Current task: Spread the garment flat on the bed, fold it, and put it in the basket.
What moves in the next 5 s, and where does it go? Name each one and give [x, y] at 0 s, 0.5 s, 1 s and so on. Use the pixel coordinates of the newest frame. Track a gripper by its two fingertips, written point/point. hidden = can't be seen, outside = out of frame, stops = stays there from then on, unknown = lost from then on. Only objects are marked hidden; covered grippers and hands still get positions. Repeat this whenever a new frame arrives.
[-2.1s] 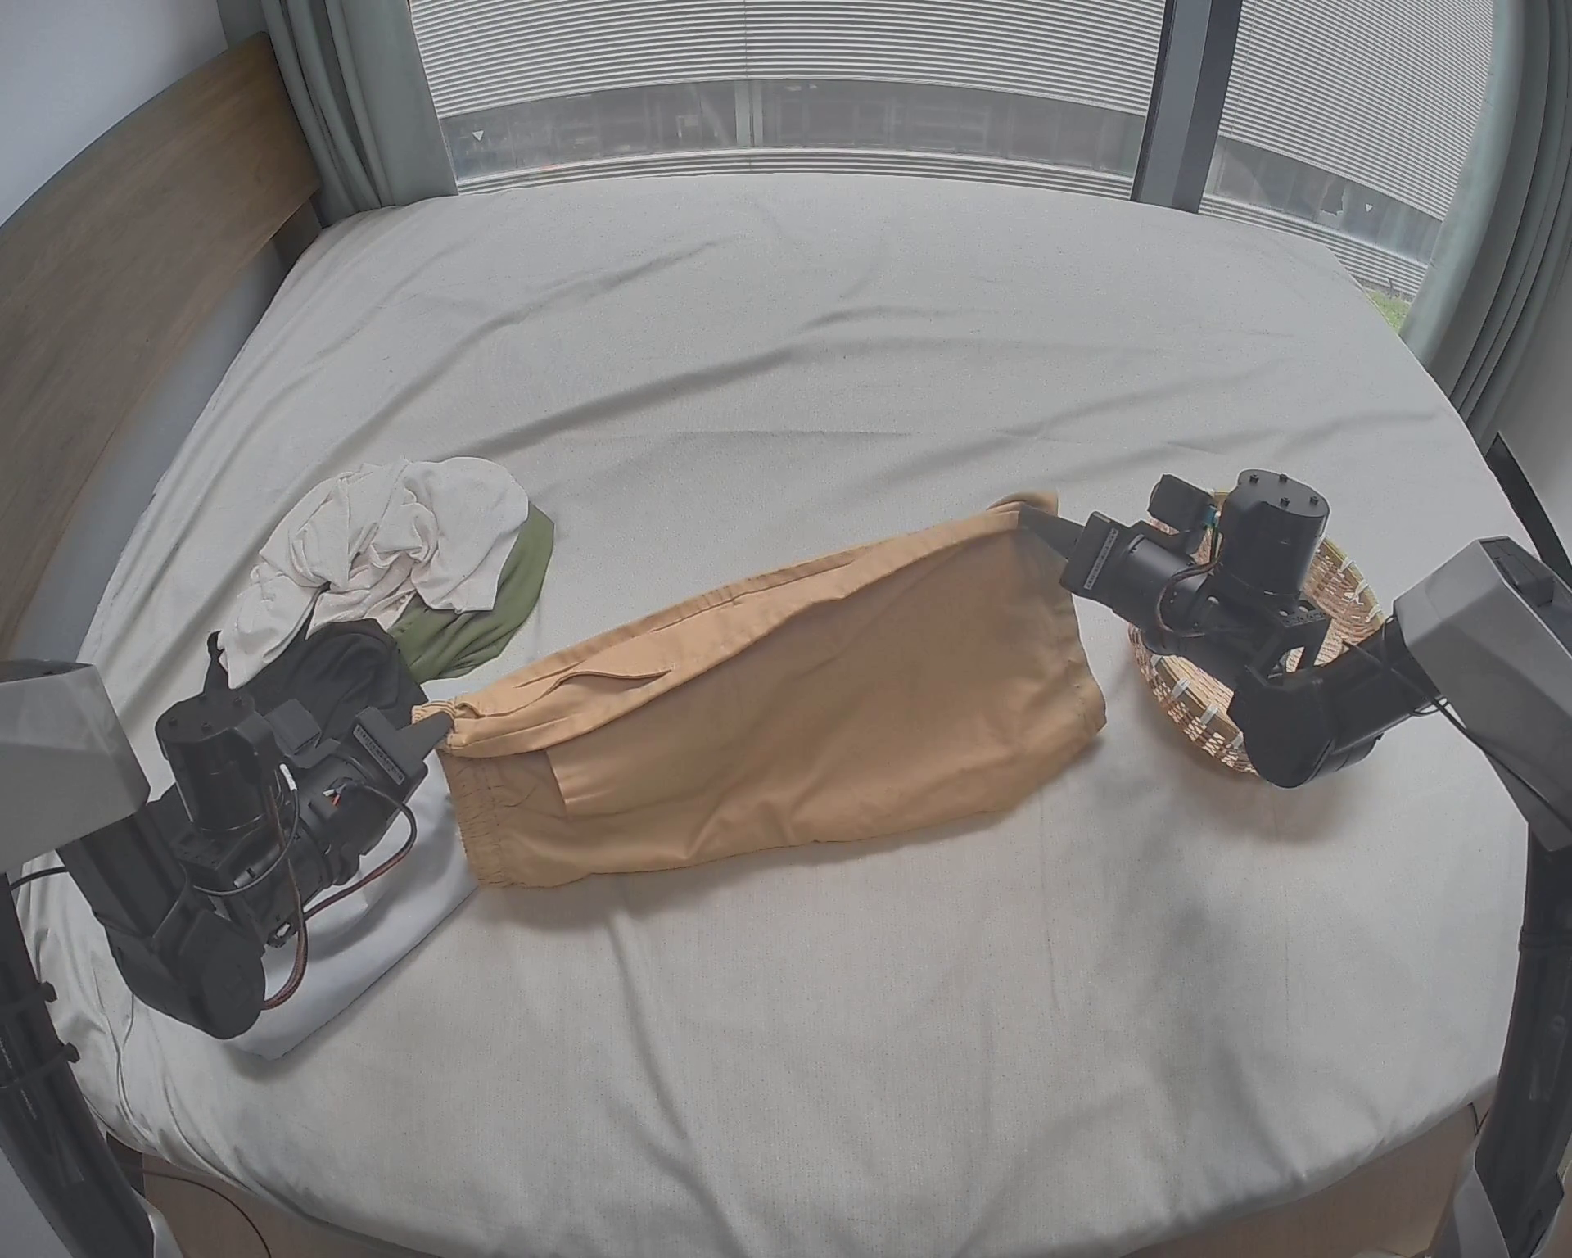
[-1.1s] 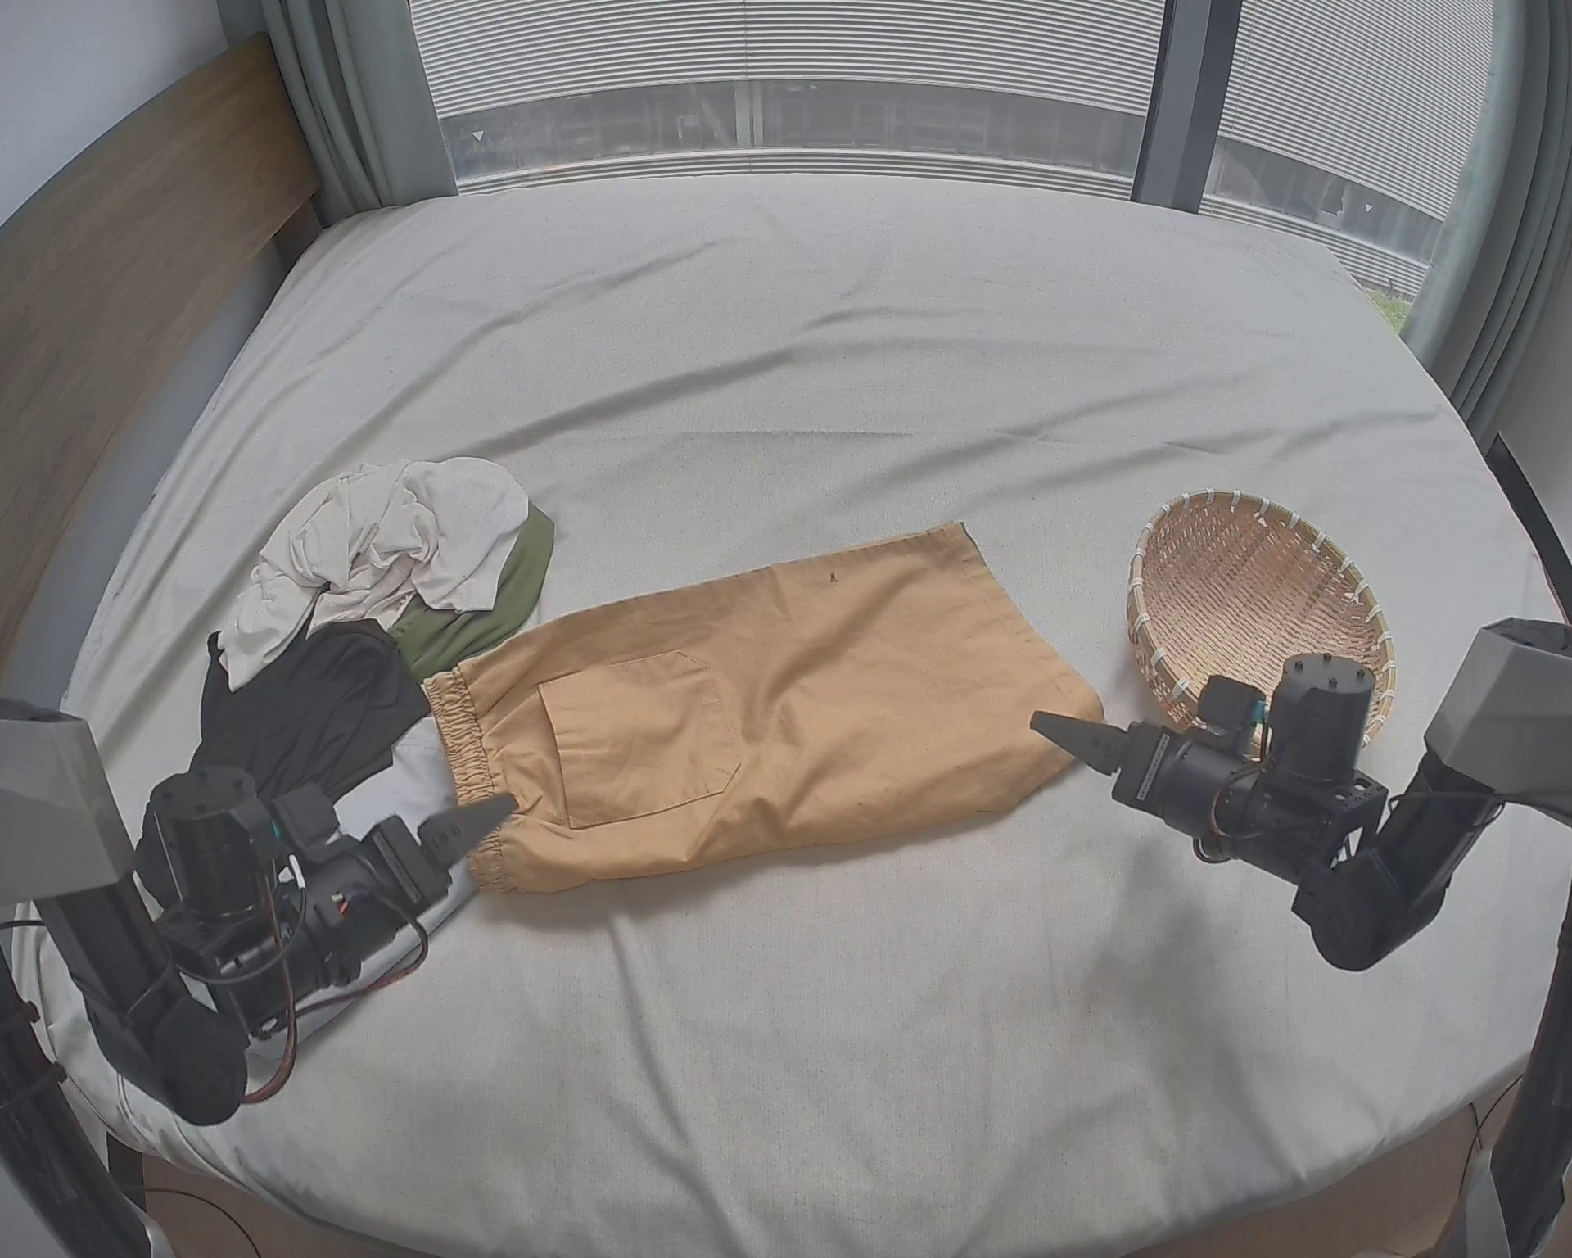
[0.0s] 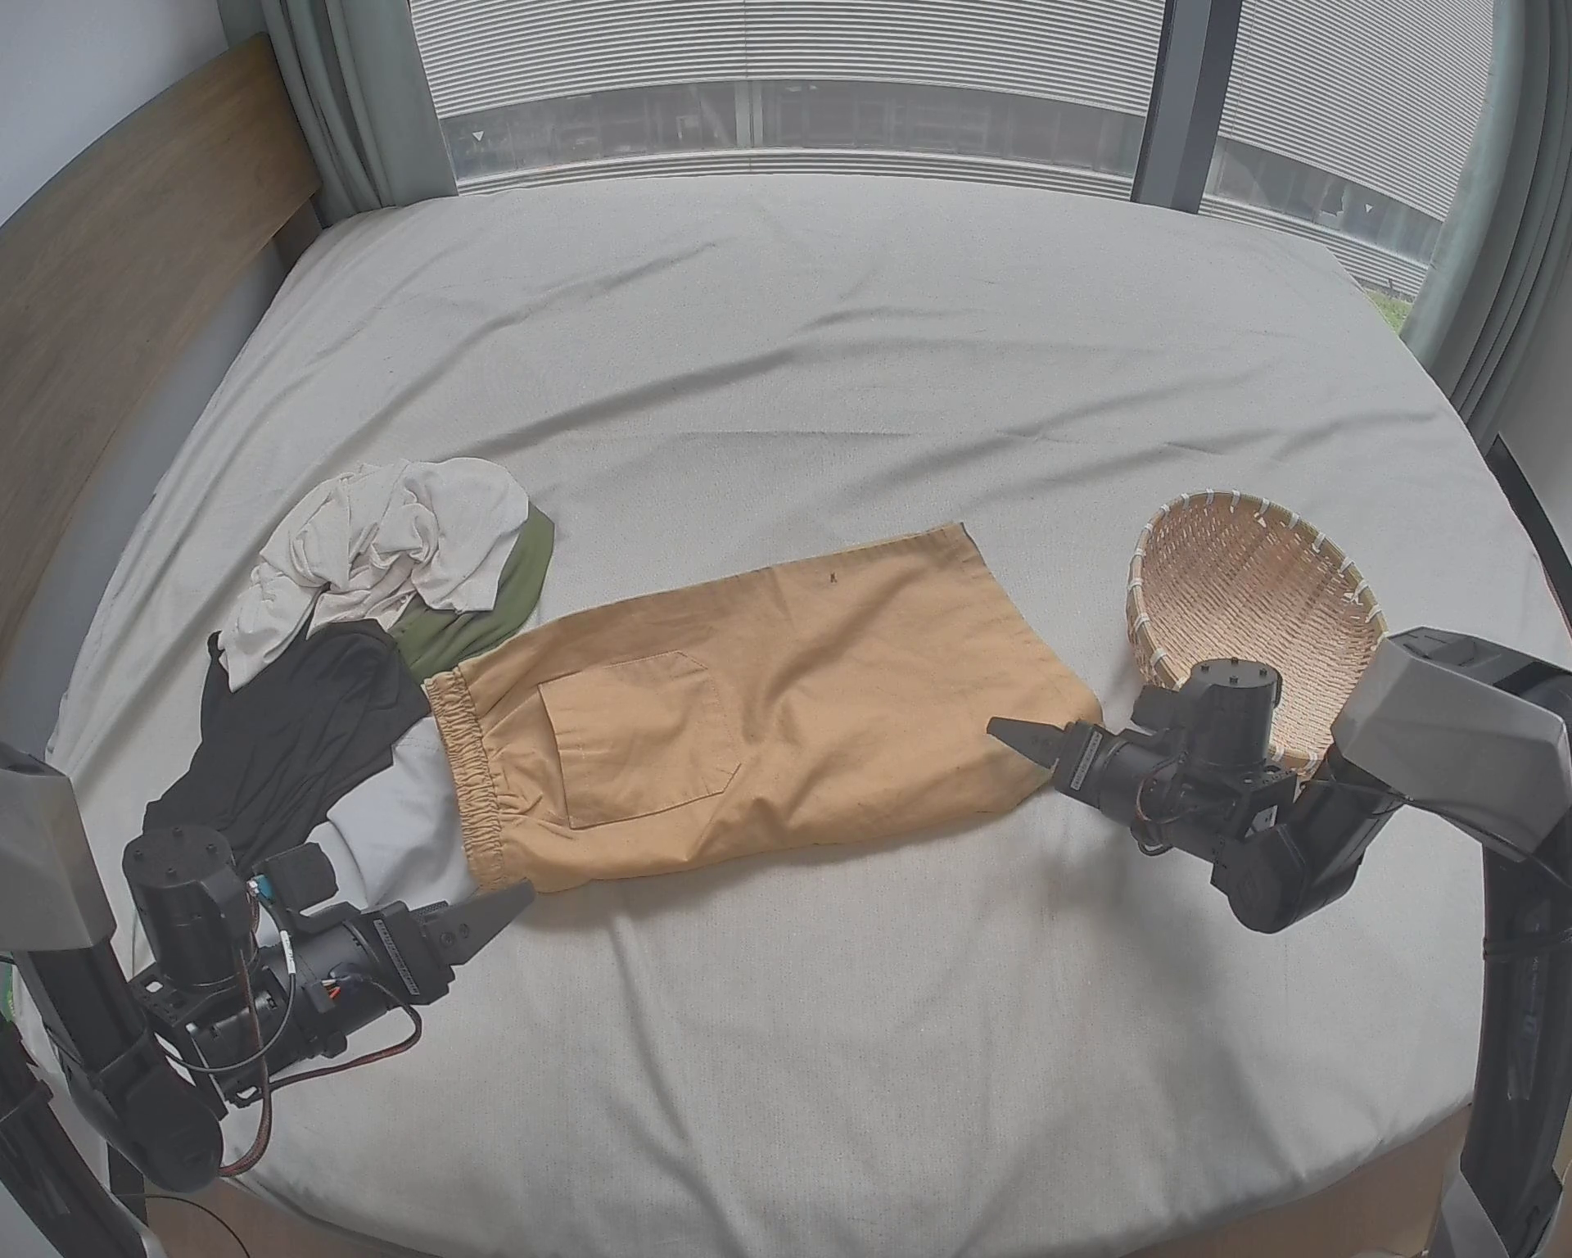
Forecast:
tan shorts: [771, 713] [771, 713] [776, 715] [807, 759] [851, 811] [857, 821] [858, 825] [860, 828] [862, 828] [828, 837] [736, 854]
robot's left gripper: [447, 905]/[528, 888] [437, 906]/[518, 887] [431, 917]/[506, 884] [420, 915]/[492, 879] [434, 896]/[506, 858] [463, 895]/[535, 857] [508, 894]/[582, 859] [549, 873]/[625, 840] [592, 848]/[614, 834] [550, 848]/[560, 842] [423, 849]/[433, 842]
robot's right gripper: [994, 713]/[1062, 748] [949, 686]/[1017, 722] [997, 713]/[1001, 715] [1040, 795]/[1045, 797] [1091, 871]/[1098, 872] [1072, 887]/[1150, 896] [1168, 855]/[1237, 871] [1175, 810]/[1242, 828] [1169, 817]/[1236, 835] [1168, 820]/[1235, 838] [1141, 822]/[1209, 838]

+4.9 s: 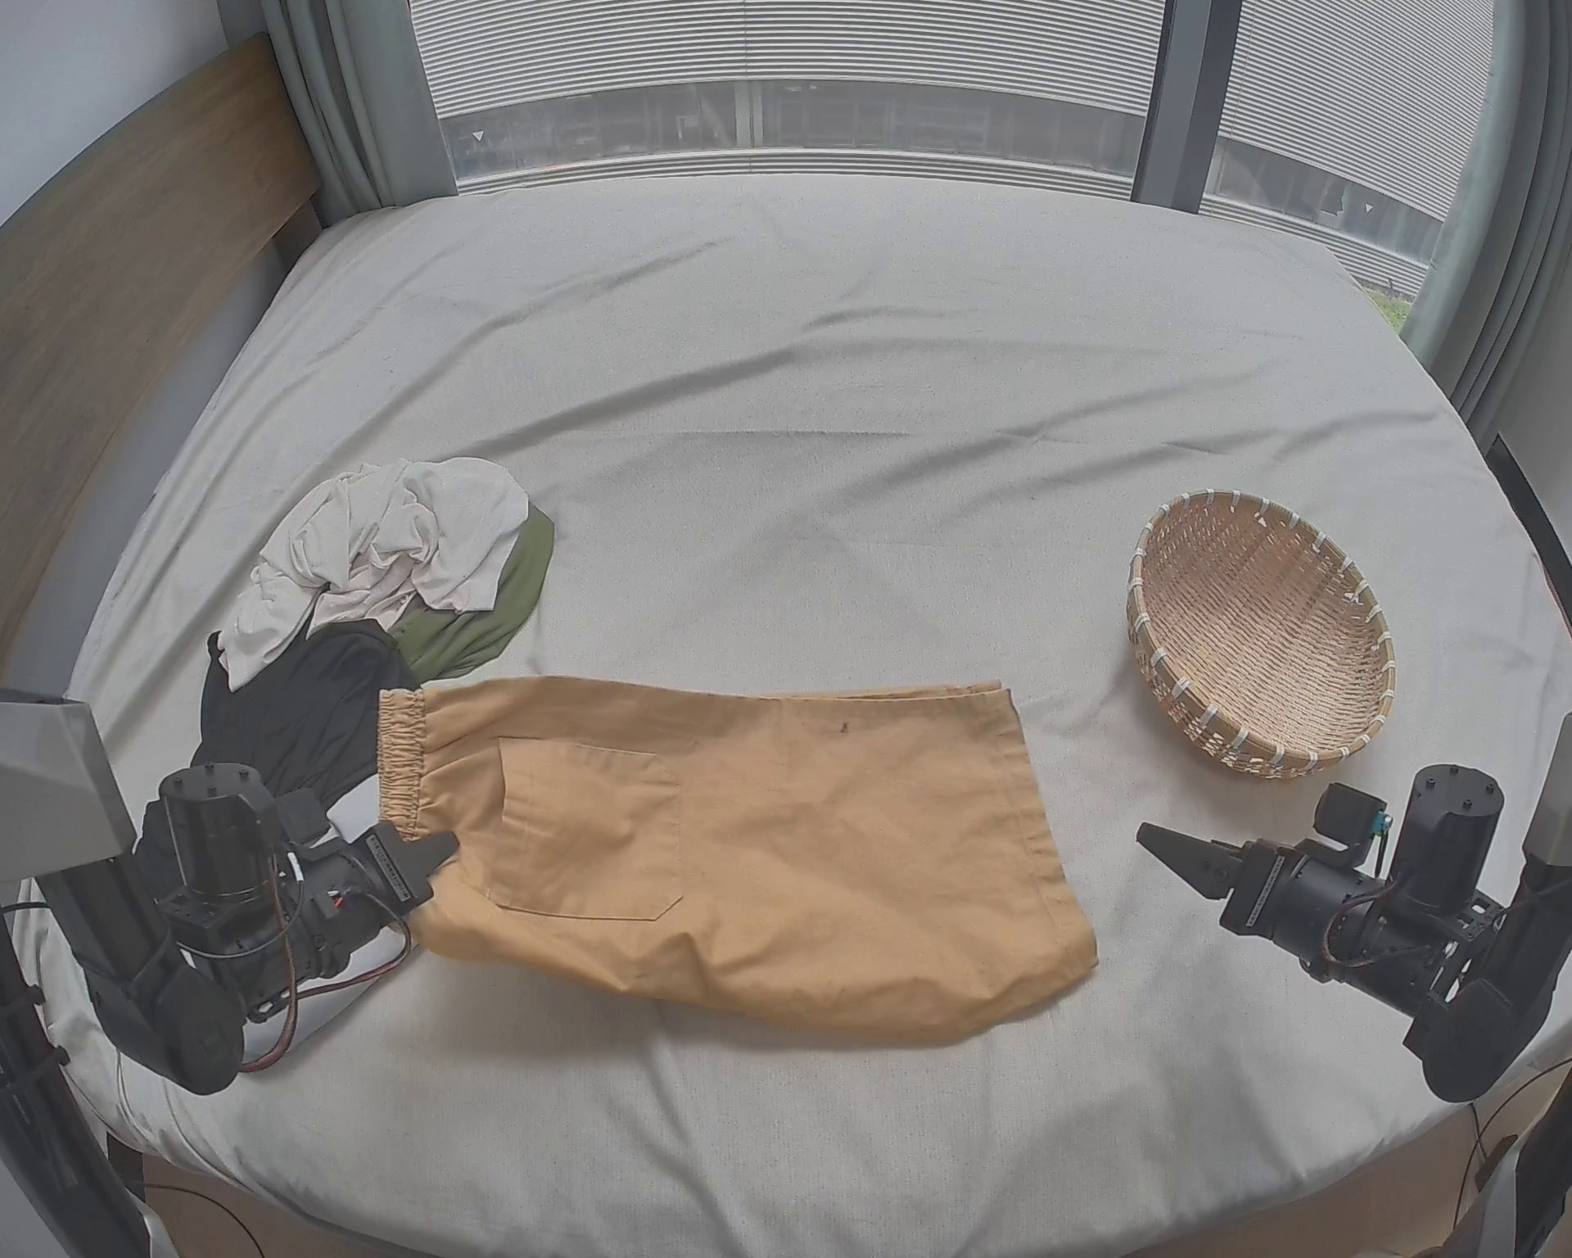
tan shorts: [739, 853] [725, 860] [777, 858] [830, 856] [873, 856] [875, 862] stops
robot's left gripper: [436, 845]/[445, 838] [451, 841]/[461, 835] [635, 792]/[647, 788] [800, 782]/[814, 780] [864, 825]/[878, 823] [871, 830]/[885, 828] [856, 819]/[930, 814] [789, 837]/[894, 826] [627, 851]/[729, 847] [574, 866]/[676, 865] [563, 880]/[666, 877]
robot's right gripper: [1146, 822]/[1214, 838] [1128, 828]/[1197, 844] [1116, 839]/[1185, 854] [1093, 839]/[1161, 855] [1095, 839]/[1163, 855] [1092, 839]/[1160, 855] [1094, 839]/[1162, 856] [1086, 858]/[1155, 876] [1046, 897]/[1117, 915] [1006, 934]/[1078, 956] [952, 914]/[1025, 933]

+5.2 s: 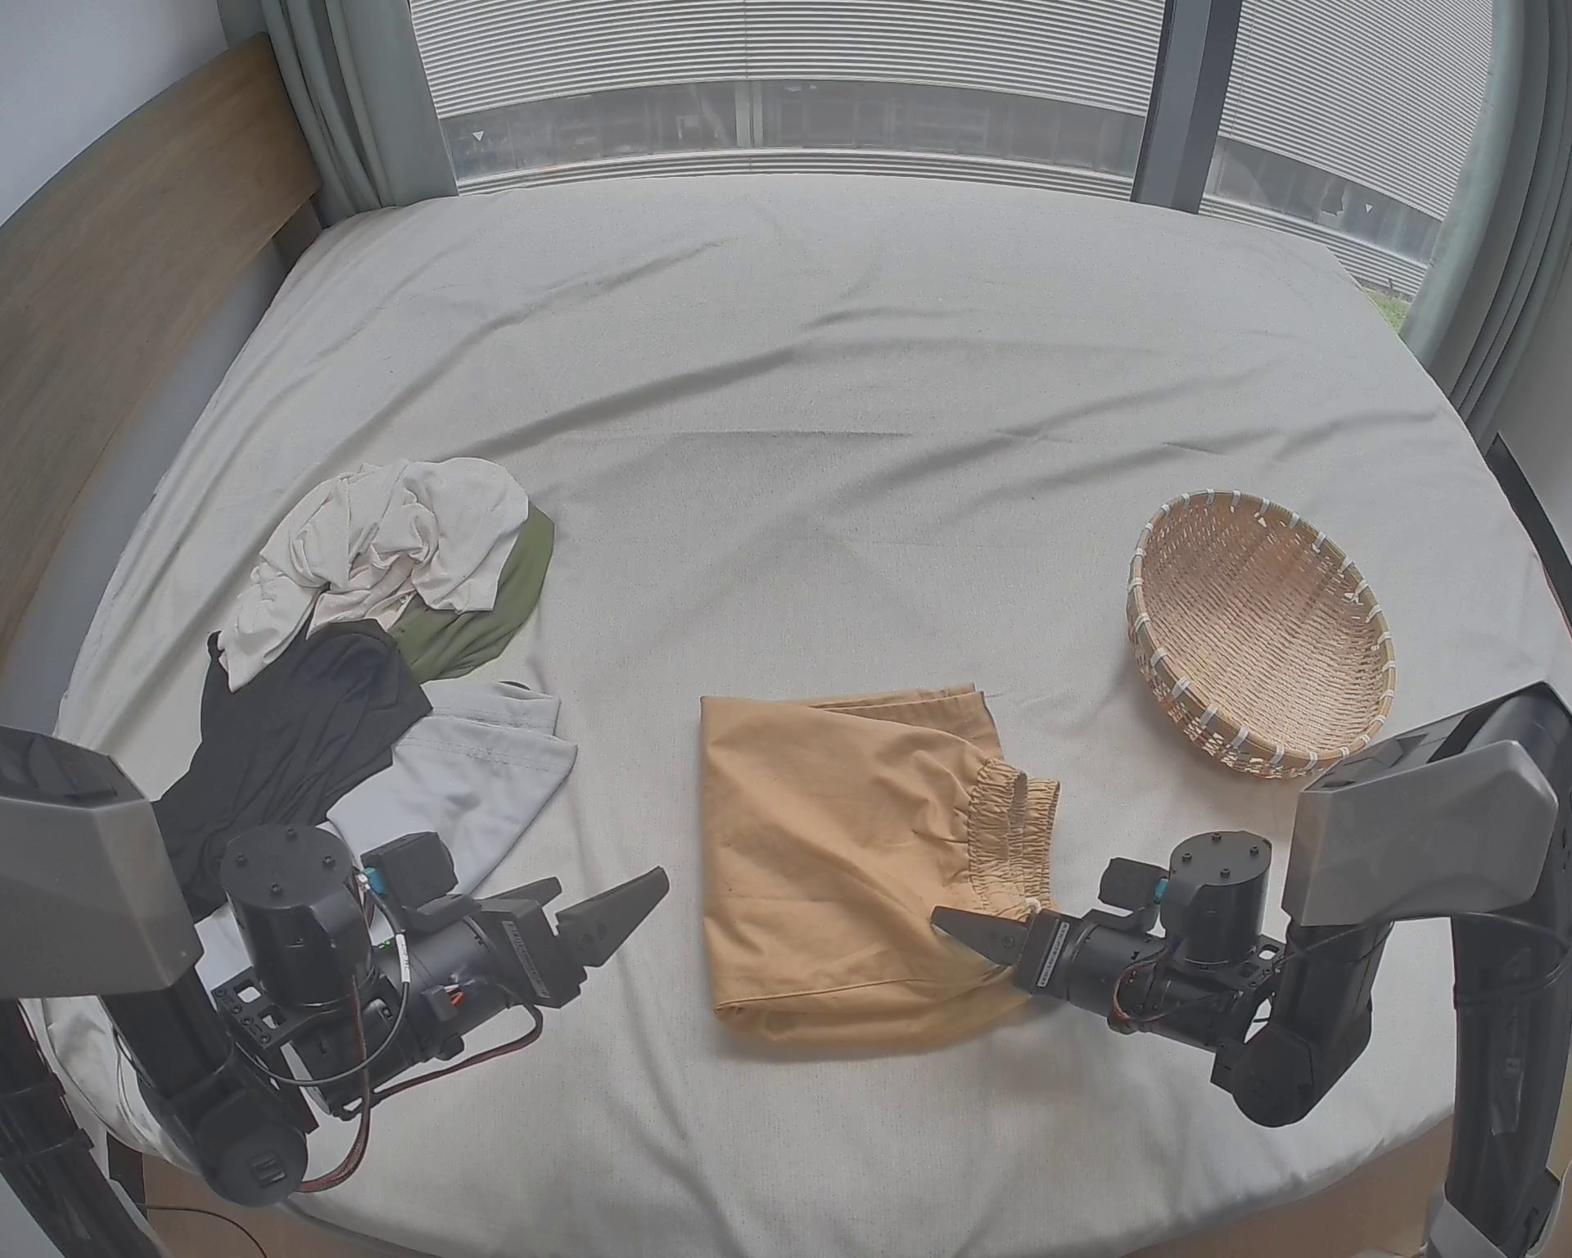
tan shorts: [879, 870] [878, 867] [874, 852] [870, 830] [901, 770] [940, 700] [1026, 603] [1171, 514] [1246, 537] [1246, 603] [1254, 641]
robot's left gripper: [557, 882]/[660, 878] [542, 898]/[646, 897] [516, 891]/[630, 920] [504, 904]/[620, 938] [511, 905]/[626, 940] [510, 905]/[626, 939] [513, 898]/[629, 932] [515, 904]/[631, 938] [518, 906]/[634, 941] [522, 905]/[639, 941] [543, 898]/[664, 947]
robot's right gripper: [939, 903]/[1013, 921] [962, 912]/[975, 915] [960, 866]/[975, 868] [921, 801]/[937, 801] [915, 717]/[932, 714] [946, 639]/[964, 636] [1087, 496]/[1105, 499] [1243, 424]/[1258, 430] [1314, 476]/[1328, 483] [1279, 635]/[1349, 660] [1210, 768]/[1285, 756]

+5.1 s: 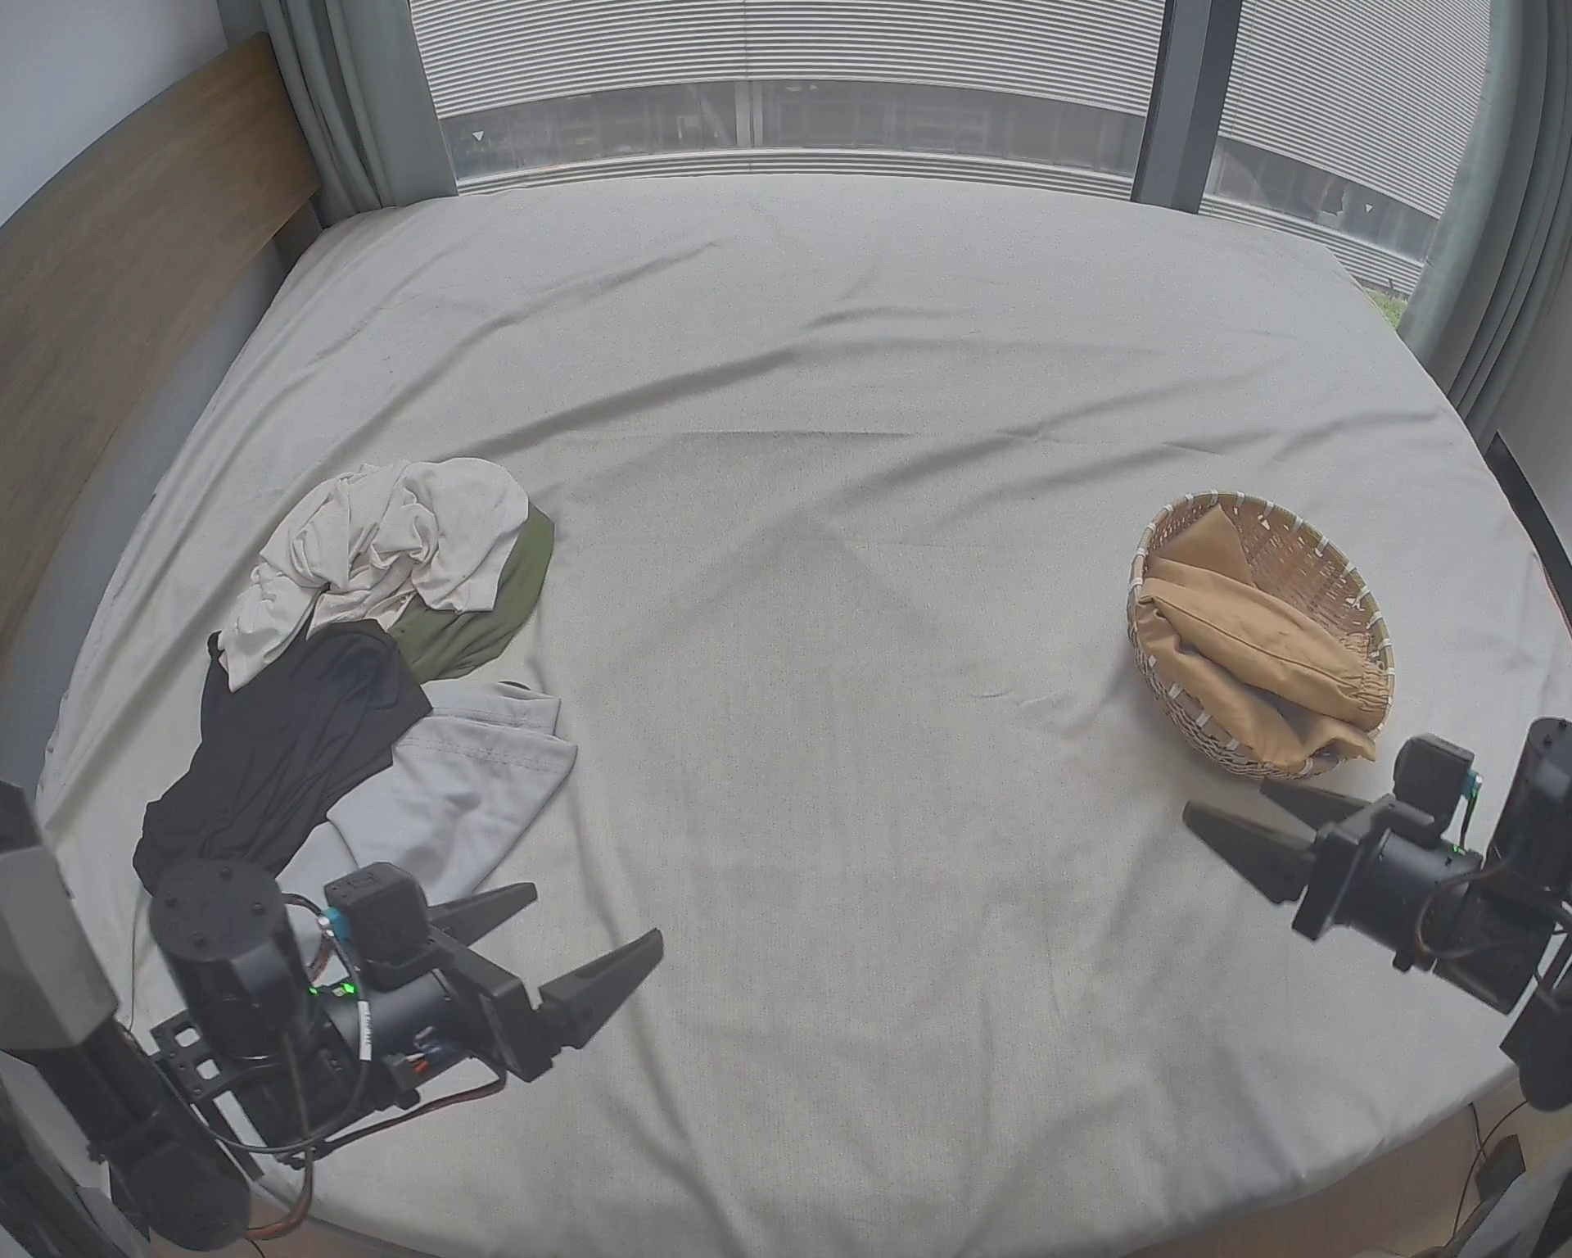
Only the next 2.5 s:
robot's left gripper: [523, 880]/[644, 931] [339, 922]/[435, 985] [217, 1051]/[302, 1145] [92, 1053]/[197, 1122] [70, 1051]/[178, 1114] [62, 1046]/[171, 1108]
robot's right gripper: [1195, 816]/[1268, 787] [1309, 987]/[1359, 909] [1423, 1072]/[1478, 1009] [1489, 1036]/[1567, 991] stops

